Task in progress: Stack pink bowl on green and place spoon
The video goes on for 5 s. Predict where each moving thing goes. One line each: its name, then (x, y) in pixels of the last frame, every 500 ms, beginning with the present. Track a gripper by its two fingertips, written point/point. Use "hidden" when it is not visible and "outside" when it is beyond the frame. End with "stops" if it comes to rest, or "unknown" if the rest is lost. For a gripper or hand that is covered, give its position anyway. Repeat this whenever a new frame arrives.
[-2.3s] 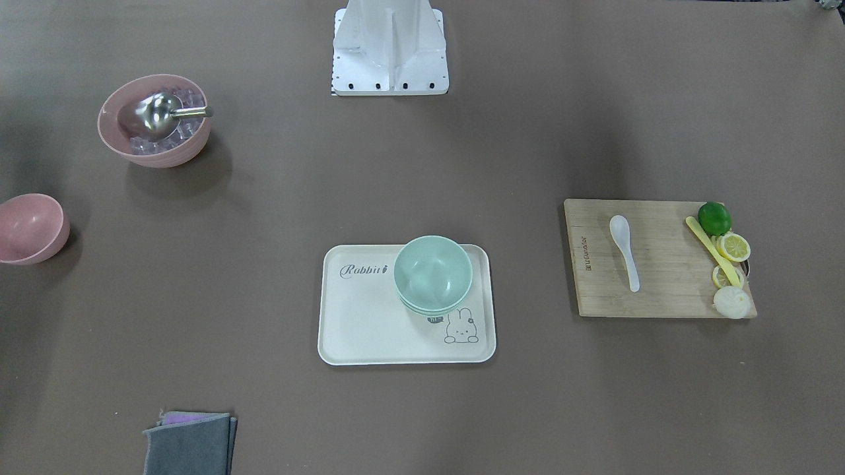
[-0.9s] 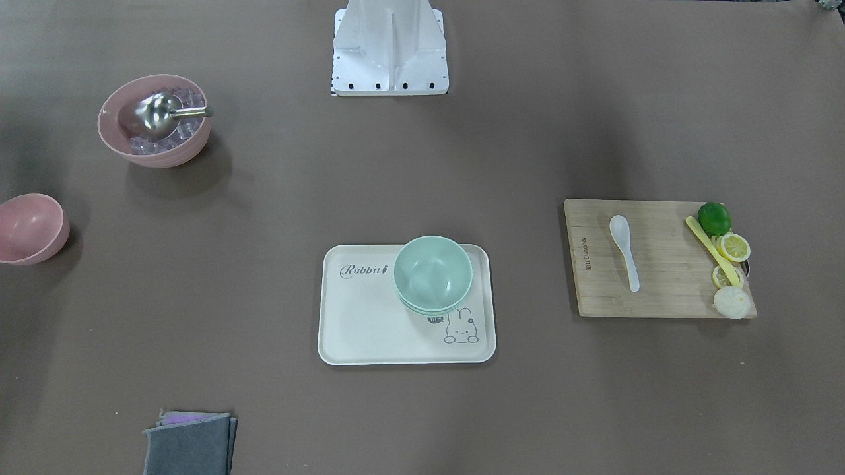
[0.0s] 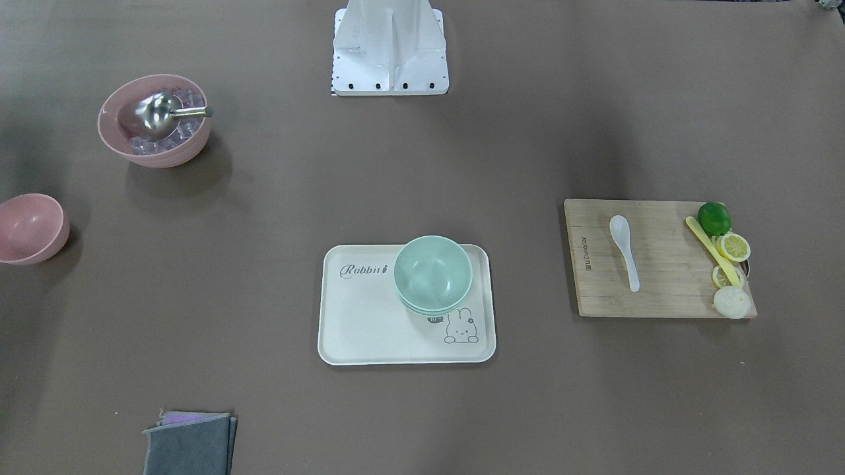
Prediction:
small pink bowl: (28, 230) (28, 230) (28, 230) (28, 230) (28, 230) (28, 230) (28, 230) (28, 230) (28, 230) (31, 236) (36, 245)
robot's right gripper: outside outside outside outside outside outside outside outside (12, 247)/outside (21, 247)/outside (8, 249)/(6, 249)

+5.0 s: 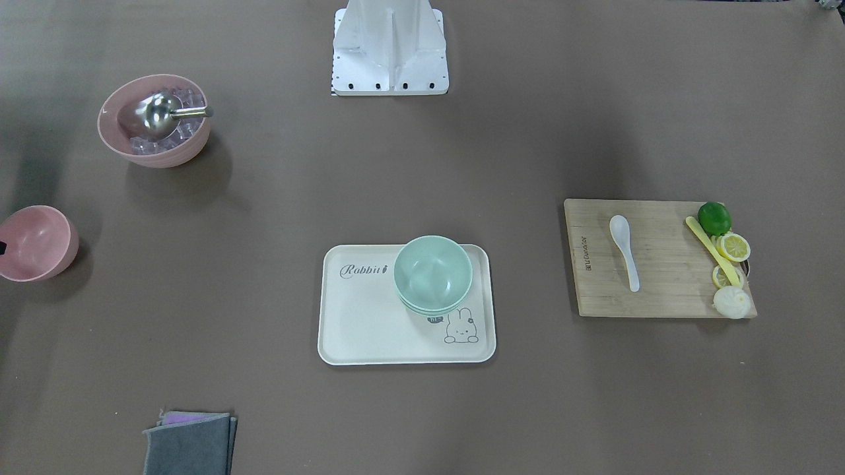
small pink bowl: (36, 244) (46, 259) (57, 274) (107, 284) (172, 292) (218, 296) (240, 293) (260, 290) (265, 288) (270, 286) (276, 283)
robot's left gripper: outside outside outside/(829, 243) (769, 274)/(718, 274) (694, 273)/(648, 275) (669, 279)/(626, 280) (660, 280)/(621, 281) (656, 277)/(623, 277) (650, 275)/(625, 275) (643, 273)/(621, 273) (636, 271)/(620, 271)
robot's right gripper: (8, 249)/(6, 249) (14, 251)/(12, 252) (27, 272)/(25, 272) (63, 290)/(61, 290) (150, 295)/(148, 295) (184, 293)/(182, 292) (210, 290)/(208, 289) (229, 288)/(227, 288) (236, 285)/(234, 285) (241, 282)/(239, 282) (243, 281)/(241, 281)

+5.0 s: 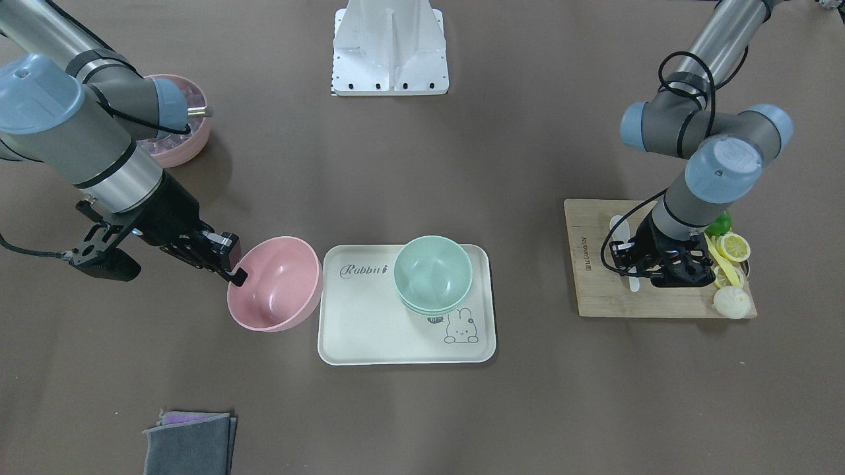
small pink bowl: (275, 284) (300, 281) (325, 278) (351, 275) (385, 270) (420, 265) (434, 262) stops
white spoon: (625, 249) (627, 239) (630, 228) (632, 218) (633, 217) (634, 219) (634, 219) (634, 219) (634, 219) (603, 230) (563, 245)
robot's left gripper: (637, 271)/(620, 271) (633, 266)/(624, 266) (636, 247)/(627, 246) (638, 240)/(629, 240) (639, 241)/(630, 241) (639, 242)/(630, 242) (640, 243)/(630, 242) (640, 243)/(631, 243) (639, 243)/(630, 242) (639, 242)/(630, 242) (631, 246)/(621, 245)
robot's right gripper: (243, 281)/(241, 281) (248, 277)/(246, 276) (259, 275)/(257, 275) (311, 276)/(309, 276) (367, 266)/(365, 266) (394, 270)/(392, 270) (404, 261)/(402, 261) (402, 259)/(400, 259) (401, 257)/(399, 256) (403, 254)/(392, 252) (402, 255)/(367, 249)

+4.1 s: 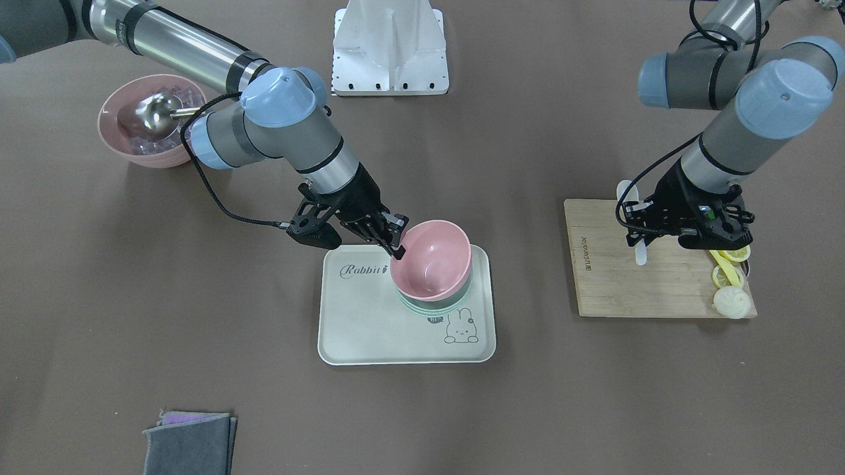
white spoon: (634, 219) (594, 234) (553, 249) (513, 263) (487, 273) (462, 282) (437, 291) stops
robot's left gripper: (639, 243)/(630, 242) (639, 242)/(630, 242) (620, 250)/(611, 249) (527, 284)/(518, 283) (450, 300)/(440, 298) (431, 291)/(421, 289) (504, 296)/(461, 287) (739, 269)/(680, 254) outside/(812, 235) outside outside
robot's right gripper: (401, 256)/(399, 256) (402, 253)/(387, 250) (398, 258)/(359, 252) (348, 282)/(306, 278) (319, 291)/(277, 287) (317, 290)/(276, 285) (294, 297)/(252, 289) (185, 299)/(132, 289) (45, 273)/outside outside outside

